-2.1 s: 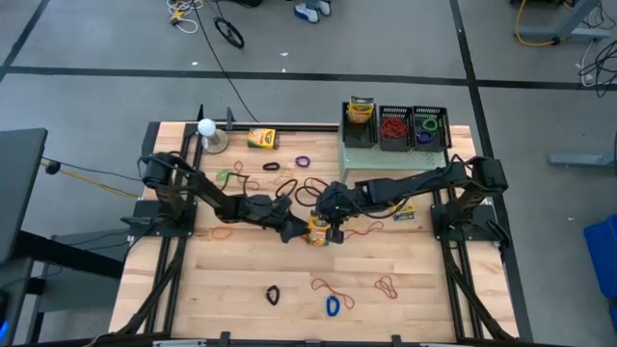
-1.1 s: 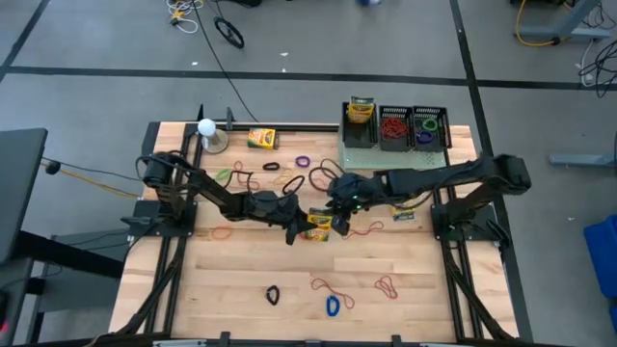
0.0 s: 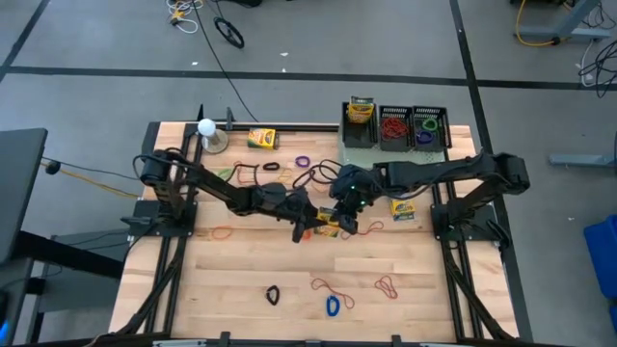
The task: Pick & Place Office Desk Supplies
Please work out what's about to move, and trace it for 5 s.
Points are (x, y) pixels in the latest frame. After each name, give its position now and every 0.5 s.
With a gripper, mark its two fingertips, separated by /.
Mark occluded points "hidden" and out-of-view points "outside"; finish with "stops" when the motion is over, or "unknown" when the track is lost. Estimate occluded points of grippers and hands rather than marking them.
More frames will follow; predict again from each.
yellow crayon box: (327, 223) (345, 177) (362, 114) stops
robot's left gripper: (327, 214)/(327, 220) (317, 187)/(318, 197) (314, 195)/(314, 196) (314, 195)/(315, 195) (315, 194)/(315, 195) (315, 199)/(315, 200) (315, 199)/(315, 200) (315, 199)/(315, 200) (315, 201)/(315, 202) (312, 191)/(312, 192) (292, 189)/(293, 191)
robot's right gripper: (332, 219)/(332, 214) (349, 172)/(350, 167) (366, 115)/(367, 109) (362, 118)/(362, 112) (363, 117)/(364, 109) (365, 115)/(366, 106) (365, 111)/(367, 100) (365, 108)/(368, 96) (373, 109)/(375, 106) (364, 140)/(364, 140) (357, 185)/(357, 185)

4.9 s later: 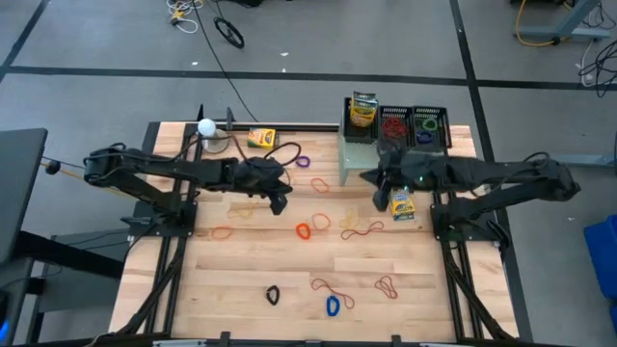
orange hair tie: (303, 231) (303, 231) (310, 230) (318, 228) (326, 227) (317, 225) (318, 221) (333, 207) (402, 144) hidden hidden
robot's left gripper: (292, 189)/(293, 190) (294, 209)/(298, 216) (299, 221)/(303, 228) (307, 223)/(308, 223) (322, 223)/(322, 223) (313, 219)/(313, 219) (314, 216)/(314, 217) (305, 200)/(306, 205) (299, 186)/(302, 190) stops
robot's right gripper: (360, 176)/(360, 176) (358, 202)/(358, 202) (358, 203)/(358, 203) (358, 205)/(358, 205) (349, 213)/(349, 212) (325, 224)/(330, 221) (318, 222)/(320, 221) (334, 206)/(335, 205) (404, 144)/(405, 143) (430, 125)/(431, 125) (424, 121)/(432, 119)

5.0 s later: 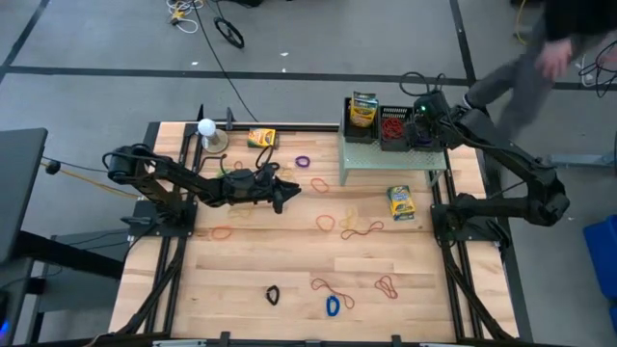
yellow rubber band: (349, 219) (349, 219) (349, 219) (349, 219) hidden hidden hidden (360, 200) (383, 143) (394, 131) (394, 133)
robot's left gripper: (299, 186)/(301, 190) (300, 195)/(301, 199) (297, 213)/(297, 213) (297, 213)/(297, 213) (297, 211)/(297, 212) (297, 211)/(297, 212) (297, 212)/(297, 212) (297, 211)/(297, 211) (296, 202)/(296, 202) (295, 196)/(295, 196) (292, 193)/(293, 193)
robot's right gripper: (424, 121)/(432, 119) (417, 130)/(418, 130) (375, 190)/(375, 190) (350, 218)/(350, 218) (347, 218)/(353, 218) (346, 221)/(352, 220) (348, 220)/(348, 220) (358, 199)/(358, 199) (393, 128)/(393, 128) (396, 118)/(396, 118) (395, 120)/(404, 117)

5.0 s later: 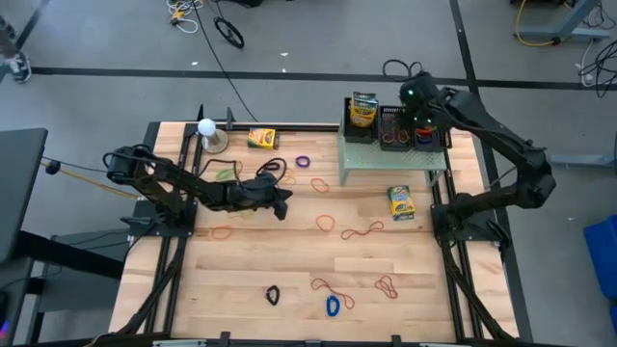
light green hair tie: (224, 174) hidden hidden (224, 174) (224, 174) hidden hidden hidden (324, 212) (327, 216) (327, 217)
robot's left gripper: (292, 193)/(293, 193) (272, 187)/(273, 188) (253, 175)/(259, 178) (224, 173)/(235, 178) (221, 177)/(228, 181) (229, 183)/(230, 183) (271, 193)/(272, 194) (308, 206)/(308, 207) (323, 218)/(323, 219) (325, 221)/(325, 222) (324, 224)/(324, 224)
robot's right gripper: (395, 120)/(404, 117) (376, 153)/(377, 152) (359, 175)/(359, 175) (359, 175)/(359, 175) (359, 174)/(359, 174) (358, 172)/(358, 172) (361, 177)/(361, 177) (349, 197)/(350, 191) (331, 217)/(329, 206) (332, 219)/(330, 212) (329, 222)/(327, 212)

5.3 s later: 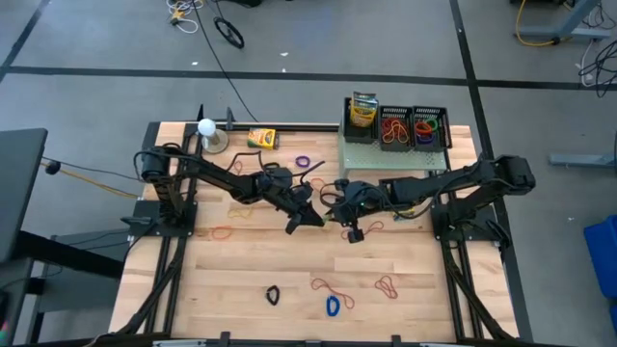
light green hair tie: (327, 218) (330, 217) (373, 196) hidden (431, 132) hidden hidden (435, 134) stops
robot's left gripper: (324, 223)/(324, 224) (318, 207)/(318, 212) (307, 194)/(308, 195) (307, 194)/(307, 195) (308, 198)/(308, 199) (307, 197)/(308, 198) (302, 187)/(302, 188) (276, 191)/(277, 192) (247, 213)/(254, 217) (248, 210)/(252, 212) (260, 208)/(260, 208)
robot's right gripper: (327, 220)/(326, 215) (334, 218)/(334, 216) (386, 181)/(387, 180) (435, 127)/(436, 127) (440, 127)/(444, 127) (432, 129)/(440, 128) (393, 139)/(394, 138) (351, 174)/(351, 174) stops

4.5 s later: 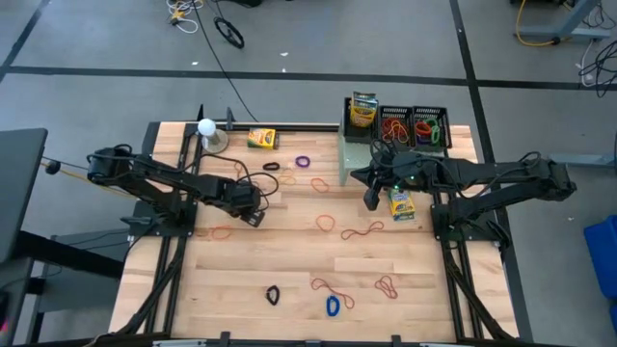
yellow rubber band: hidden hidden hidden hidden (309, 197) (310, 202) (311, 206) (329, 192) (352, 171) (375, 150) (391, 122)
robot's left gripper: (248, 210)/(252, 212) (257, 209)/(257, 209) (291, 202)/(291, 202) (308, 189)/(308, 189) (309, 196)/(309, 196) (310, 202)/(310, 203) (309, 206)/(309, 206) (309, 206)/(309, 206) (301, 201)/(304, 206) stops
robot's right gripper: (351, 174)/(351, 173) (351, 175)/(352, 174) (353, 178)/(353, 177) (352, 191)/(356, 183) (335, 206)/(340, 194) (315, 208)/(317, 193) (311, 206)/(313, 196) (310, 200)/(310, 200) (325, 193)/(325, 192) (374, 146)/(375, 146) (402, 121)/(403, 120)

